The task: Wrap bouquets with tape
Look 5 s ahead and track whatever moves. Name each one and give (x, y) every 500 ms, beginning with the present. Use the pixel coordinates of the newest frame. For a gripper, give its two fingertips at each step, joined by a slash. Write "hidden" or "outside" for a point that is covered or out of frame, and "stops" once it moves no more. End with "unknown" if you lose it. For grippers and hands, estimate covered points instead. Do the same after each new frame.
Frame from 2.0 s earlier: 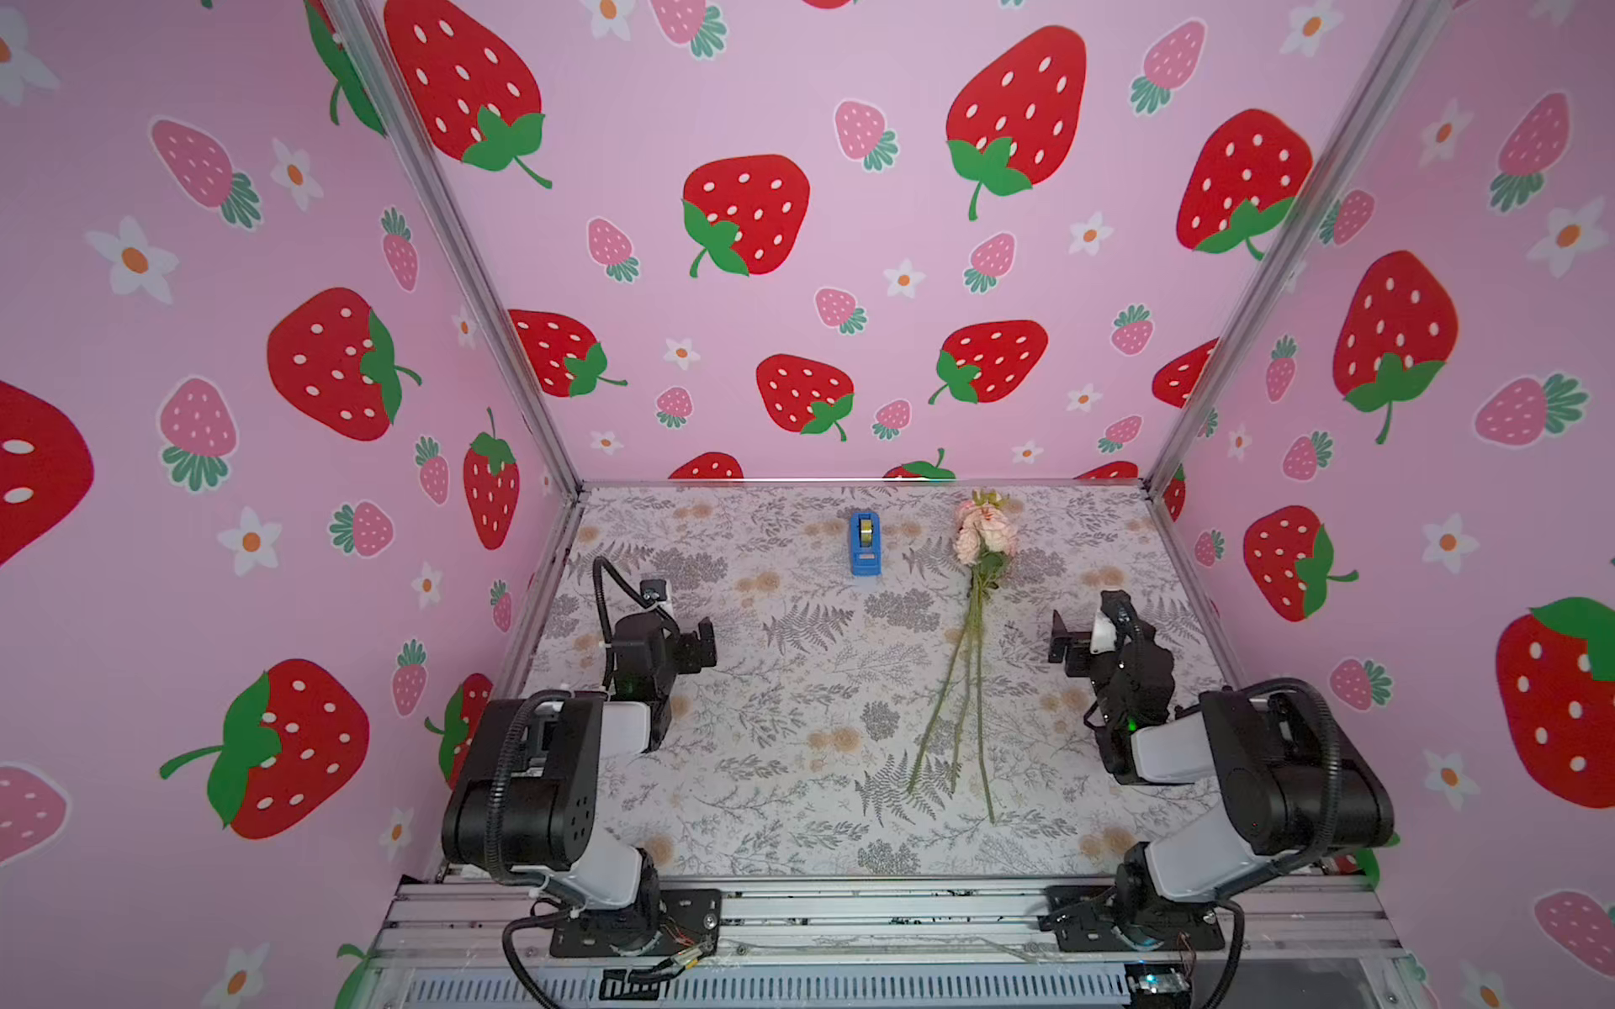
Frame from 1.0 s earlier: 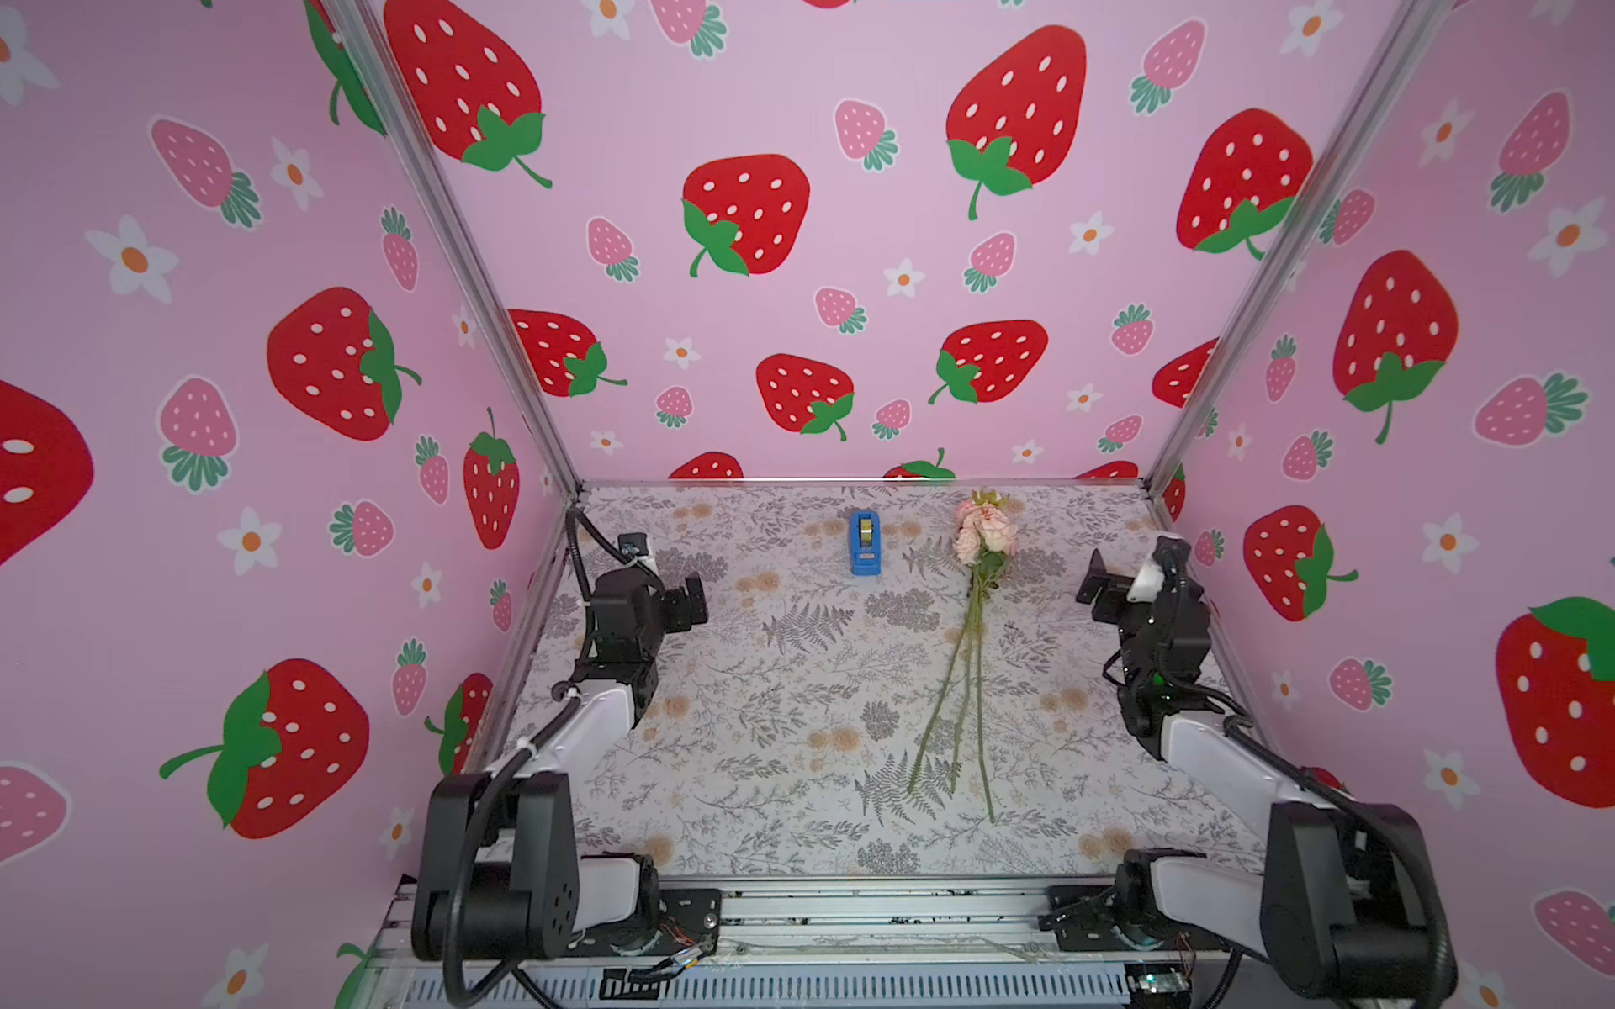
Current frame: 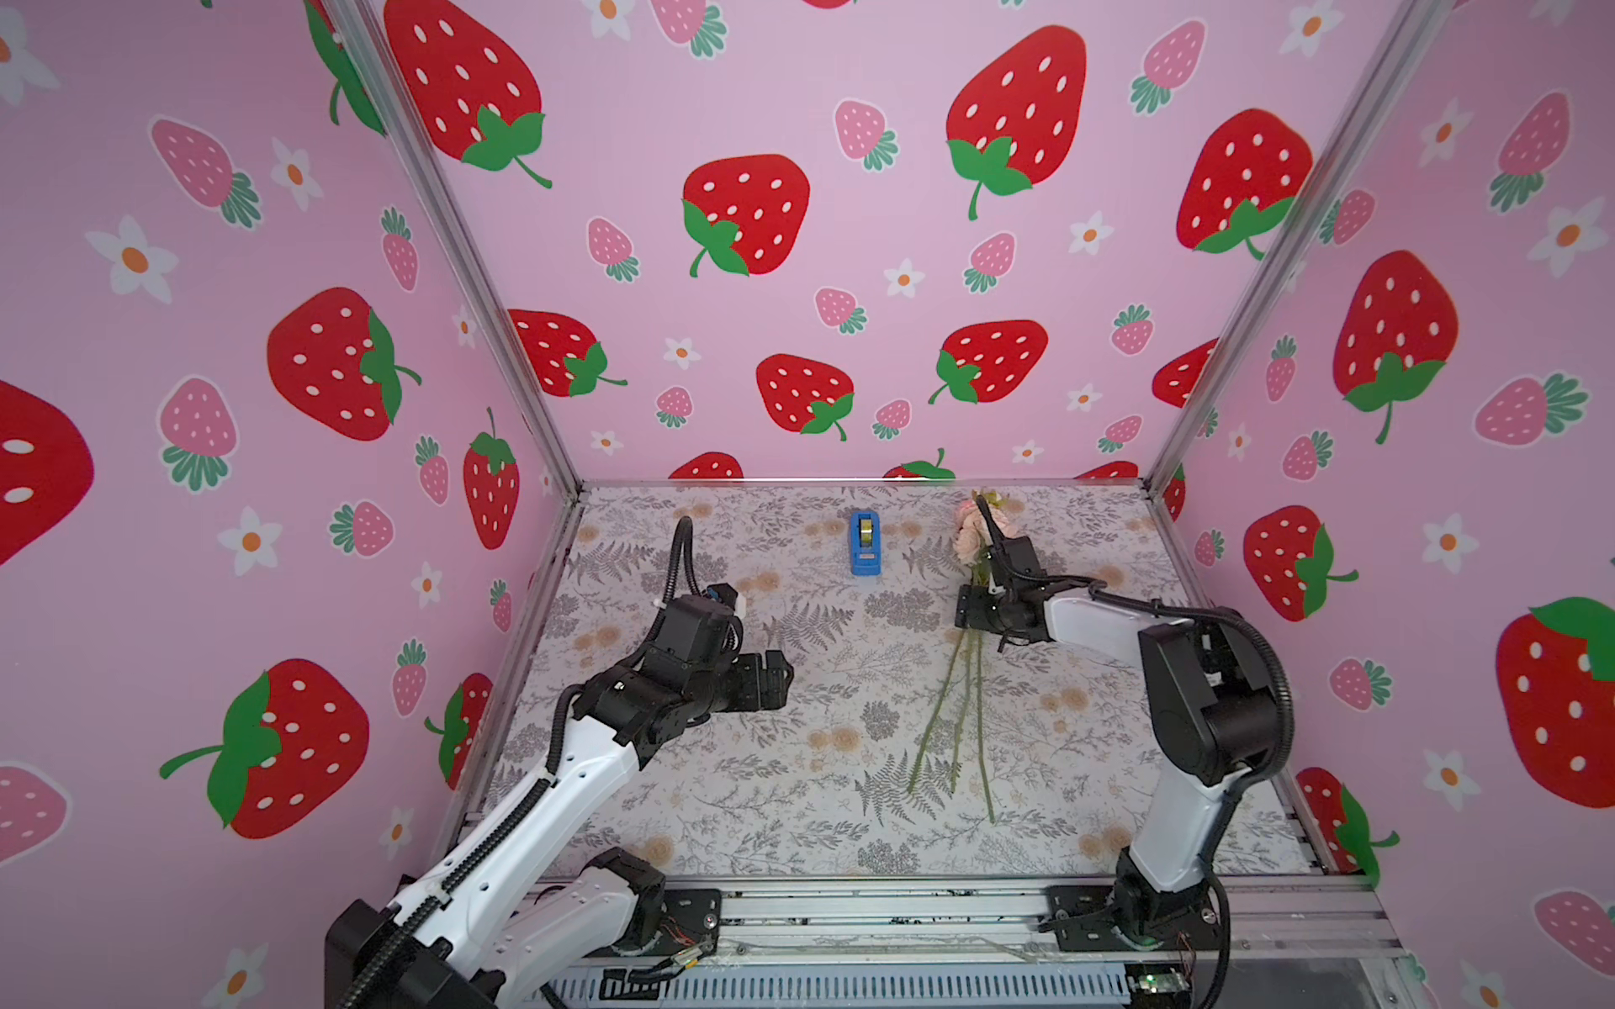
pink flower bouquet: (974, 605) (974, 605) (972, 605) (964, 558) (878, 574) (850, 592) (833, 602) stops
robot's left gripper: (733, 676)/(791, 673) (724, 679)/(784, 683) (712, 671)/(777, 672) (711, 670)/(775, 664) (705, 659)/(770, 651) (707, 666)/(771, 657) (692, 672)/(758, 661) (683, 681)/(749, 669) (718, 635)/(781, 638) (748, 613)/(808, 624) (753, 614)/(811, 629)
robot's right gripper: (960, 610)/(1004, 618) (962, 608)/(980, 610) (967, 604)/(973, 605) (967, 559)/(973, 557) (888, 597)/(890, 591) (850, 602)/(850, 596) (830, 616)/(829, 611) (824, 628)/(826, 587) (854, 521)/(882, 491) (886, 537)/(902, 540) (866, 538)/(879, 544)

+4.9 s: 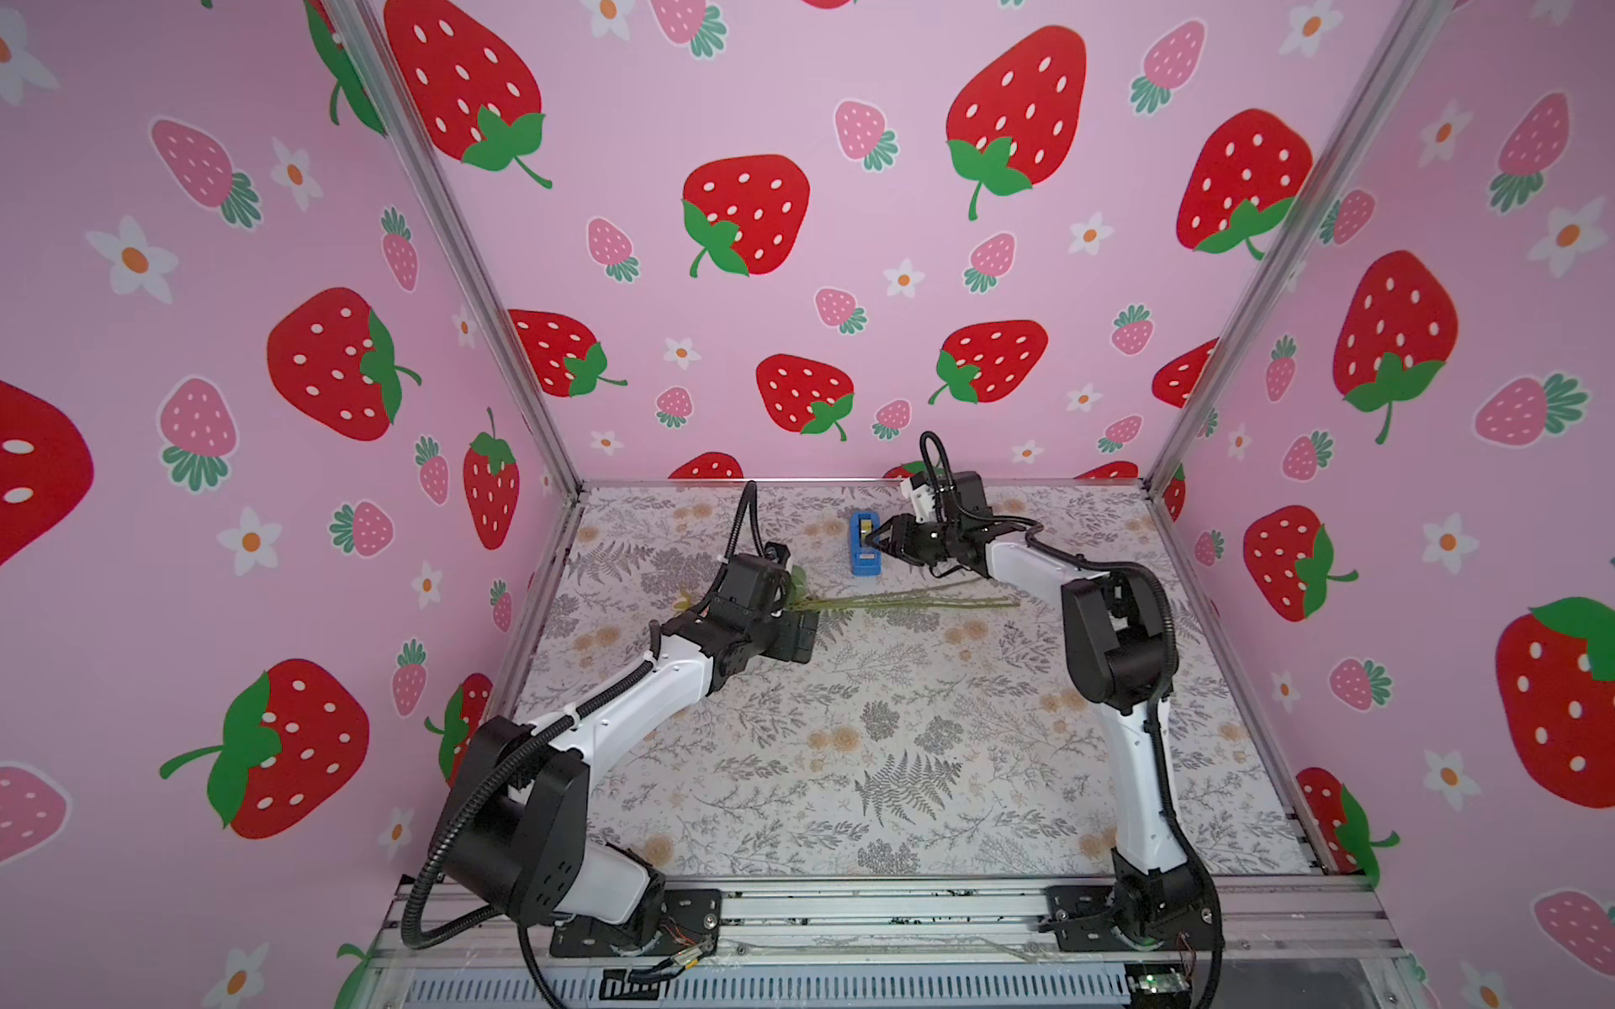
robot's left gripper: (752, 613)/(811, 629) (752, 617)/(809, 634) (752, 619)/(809, 637) (754, 619)/(810, 638) (753, 623)/(808, 644) (755, 622)/(809, 648) (781, 619)/(819, 661) (801, 605)/(820, 642) (818, 588)/(825, 623) stops
robot's right gripper: (868, 539)/(881, 544) (864, 544)/(876, 551) (865, 547)/(873, 552) (859, 543)/(866, 548) (861, 543)/(863, 545) (860, 545)/(860, 545) (862, 554)/(862, 554) (866, 561)/(866, 561) (871, 575)/(871, 575) (878, 576)/(878, 576) (889, 577)/(889, 577)

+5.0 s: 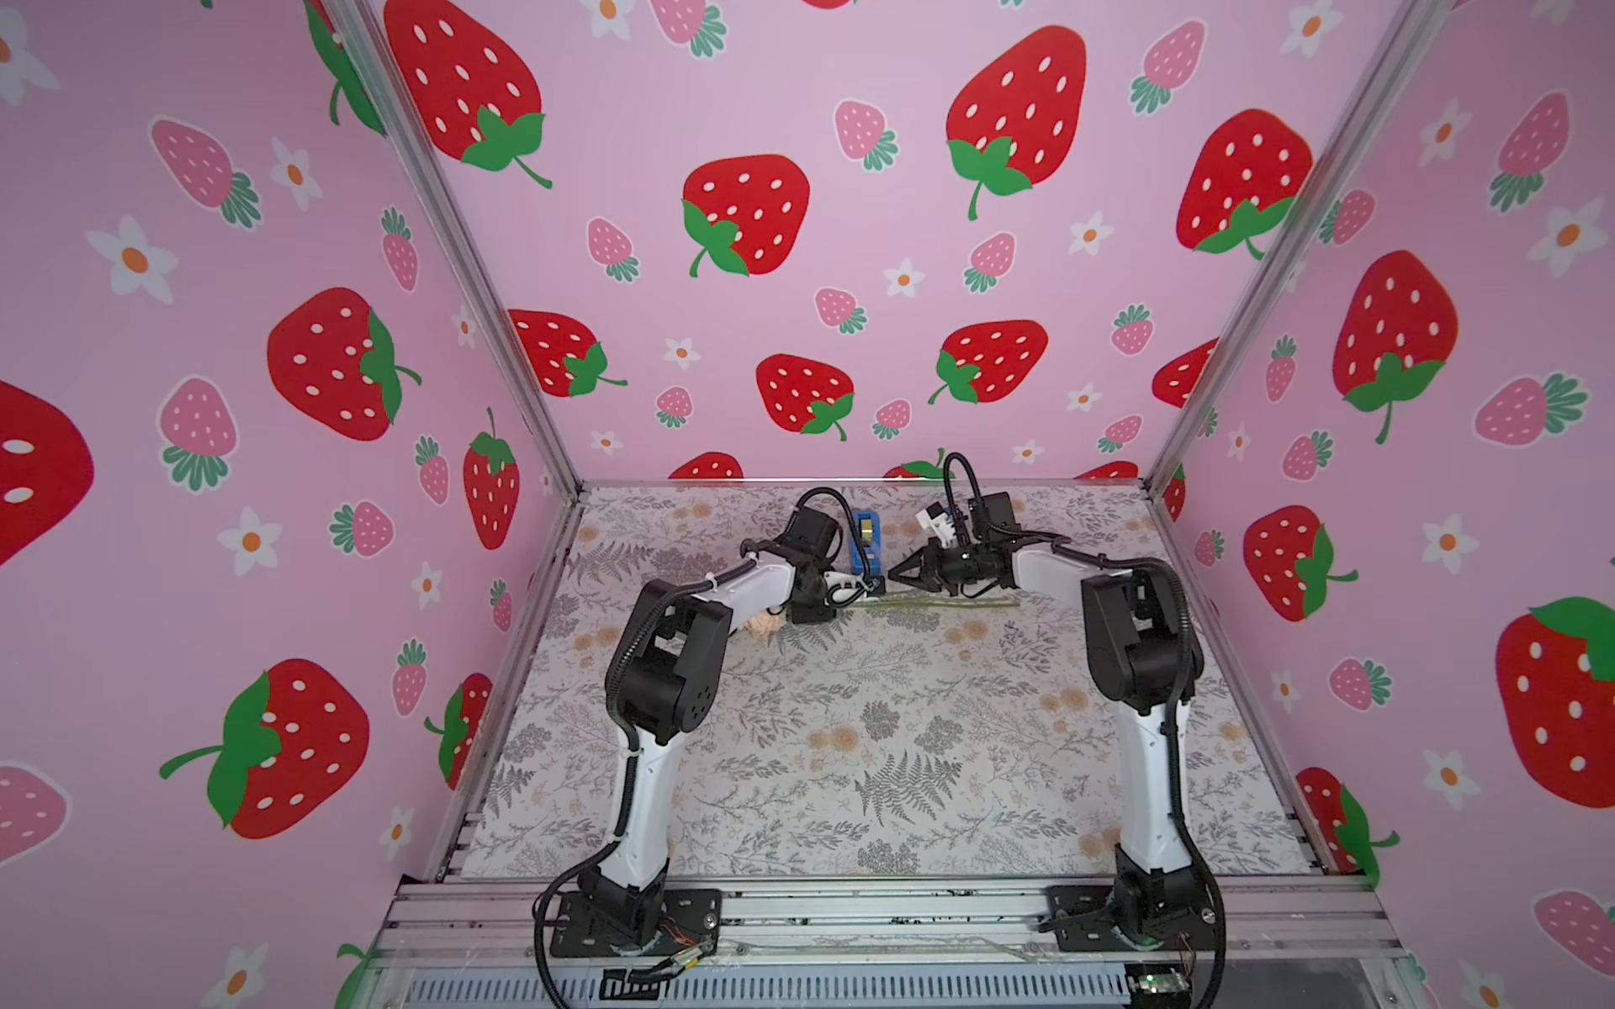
robot's right gripper: (889, 577)/(889, 577) (891, 594)/(891, 595) (884, 598)/(884, 598) (872, 605)/(872, 605) (870, 608)/(872, 608) (875, 604)/(885, 607) (891, 619)/(904, 616) (904, 630)/(910, 609) (887, 626)/(888, 607) (875, 610)/(877, 593) (868, 601)/(869, 584)

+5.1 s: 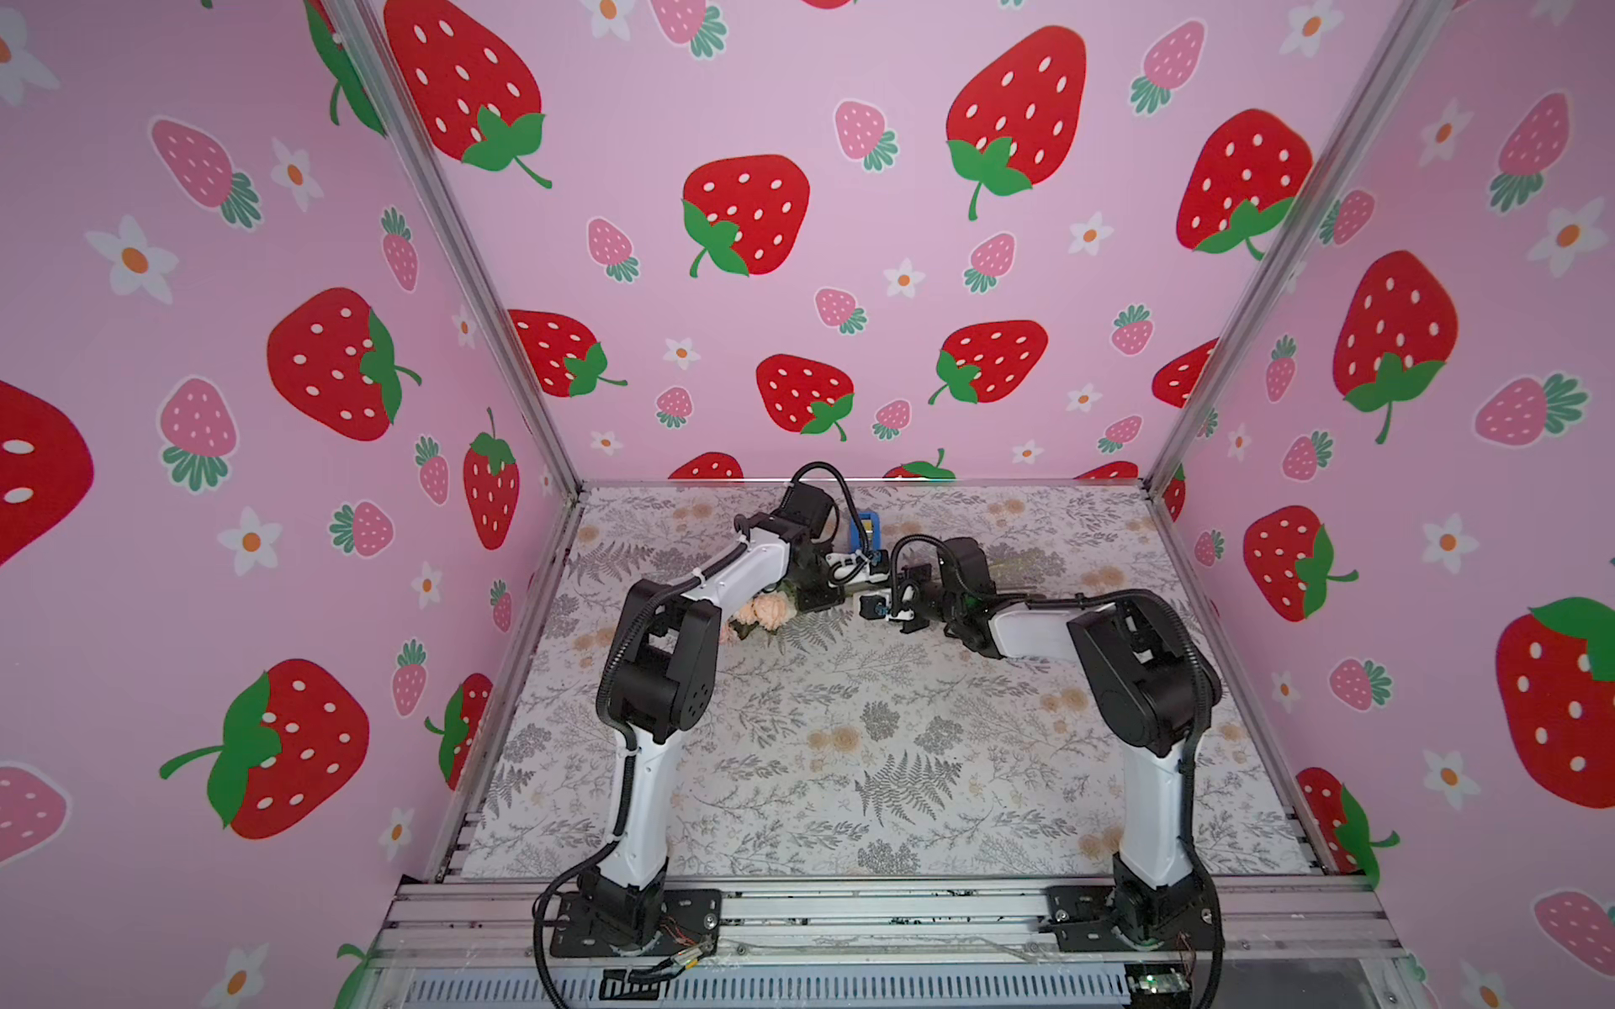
robot's right gripper: (867, 597)/(868, 581) (870, 593)/(868, 579) (867, 585)/(866, 580) (871, 594)/(870, 590) (870, 589)/(870, 584) (873, 592)/(872, 587) (870, 591)/(870, 586) (869, 587)/(868, 582) (874, 597)/(873, 586) (899, 628)/(902, 598) (940, 535)/(950, 505)

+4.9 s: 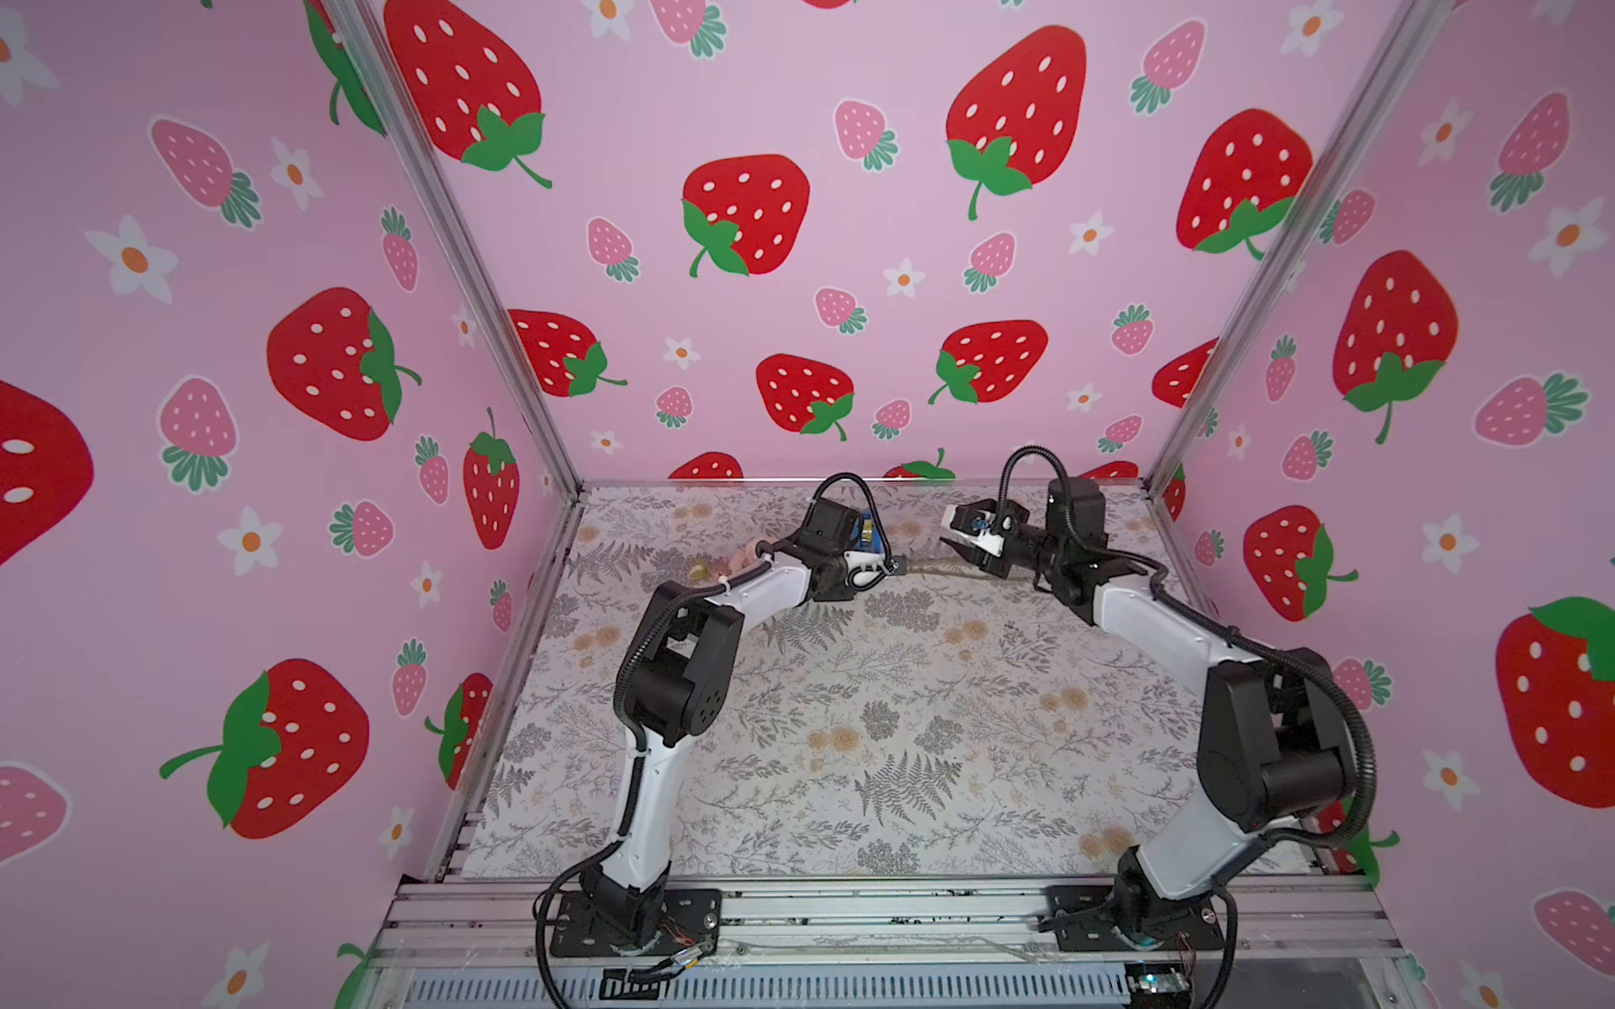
robot's left gripper: (848, 566)/(848, 572) (854, 559)/(853, 566) (860, 563)/(859, 569) (857, 559)/(857, 565) (856, 568)/(857, 600) (844, 578)/(850, 616) (849, 569)/(856, 603) (851, 572)/(859, 604) (855, 580)/(857, 593) (851, 584)/(852, 590) (843, 571)/(843, 579)
robot's right gripper: (940, 540)/(951, 511) (924, 570)/(928, 536) (912, 587)/(914, 556) (914, 568)/(914, 567) (912, 573)/(912, 570) (911, 571)/(911, 568) (907, 575)/(907, 572) (910, 569)/(909, 566) (907, 573)/(907, 571) (905, 586)/(904, 569) (934, 567)/(942, 532)

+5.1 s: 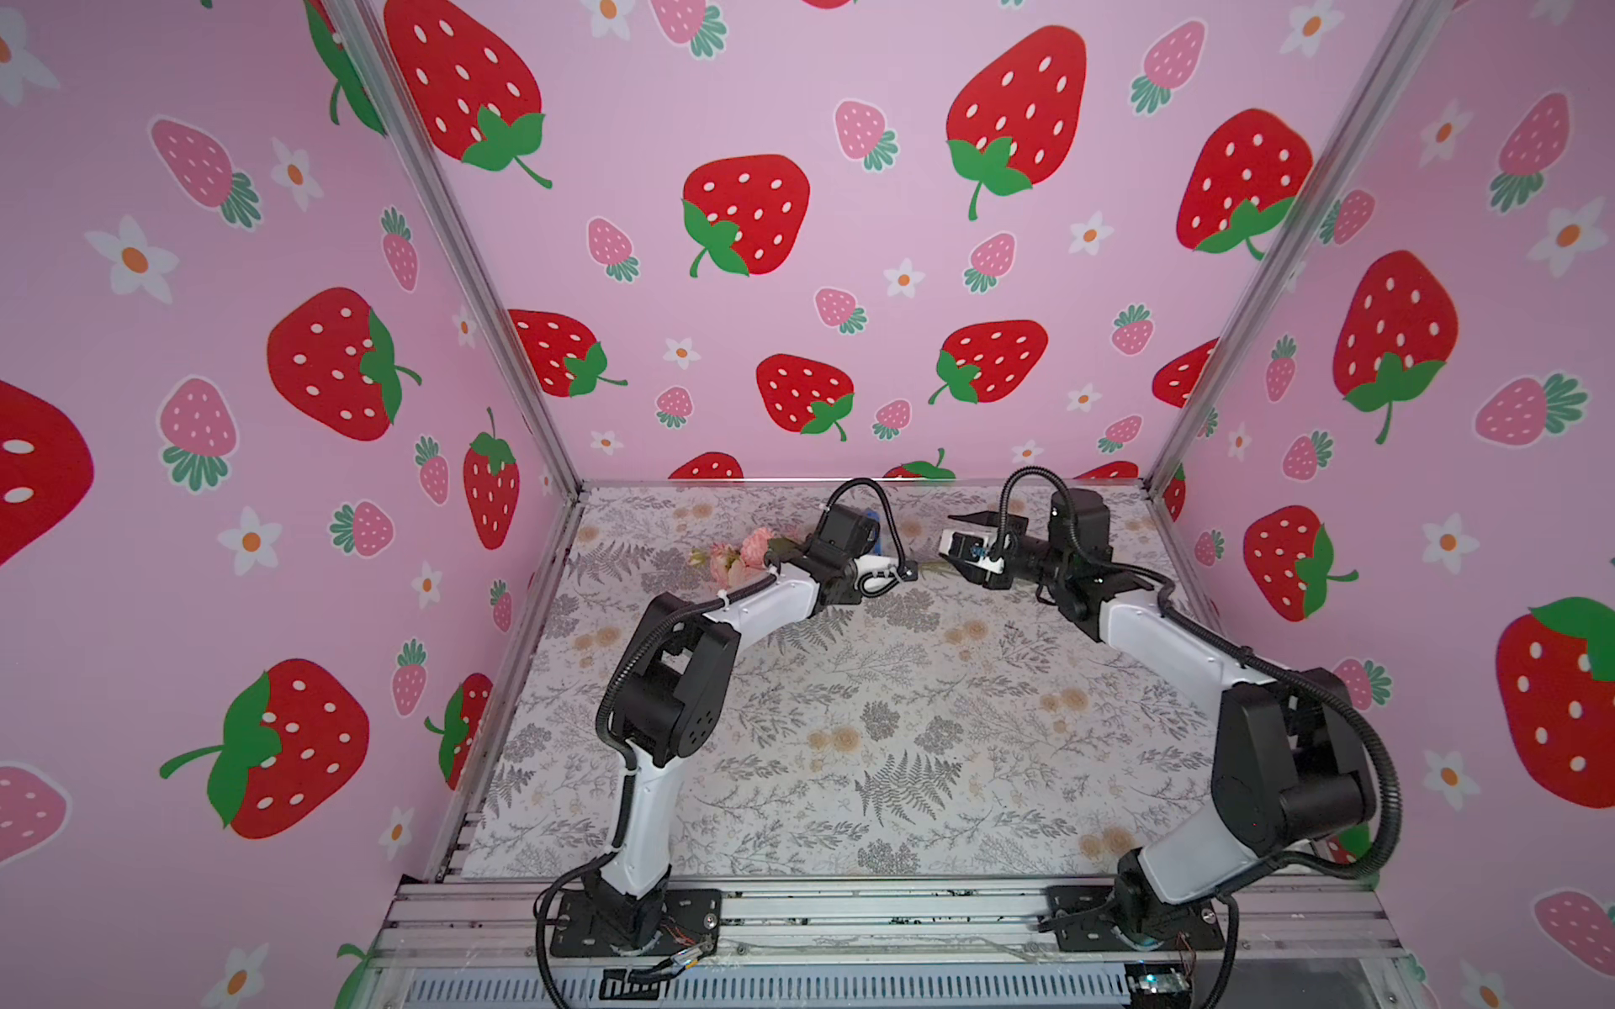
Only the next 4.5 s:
robot's left gripper: (851, 562)/(851, 568) (861, 564)/(860, 570) (864, 560)/(863, 567) (865, 564)/(863, 570) (856, 568)/(856, 607) (832, 560)/(840, 599) (850, 569)/(856, 605) (856, 587)/(856, 591) (841, 573)/(841, 578) (857, 557)/(856, 562)
robot's right gripper: (940, 554)/(949, 519) (923, 561)/(927, 527) (920, 585)/(925, 552) (916, 578)/(916, 574) (911, 589)/(911, 587) (904, 584)/(904, 581) (902, 570)/(902, 567) (902, 573)/(903, 571) (928, 575)/(947, 534) (948, 534)/(966, 494)

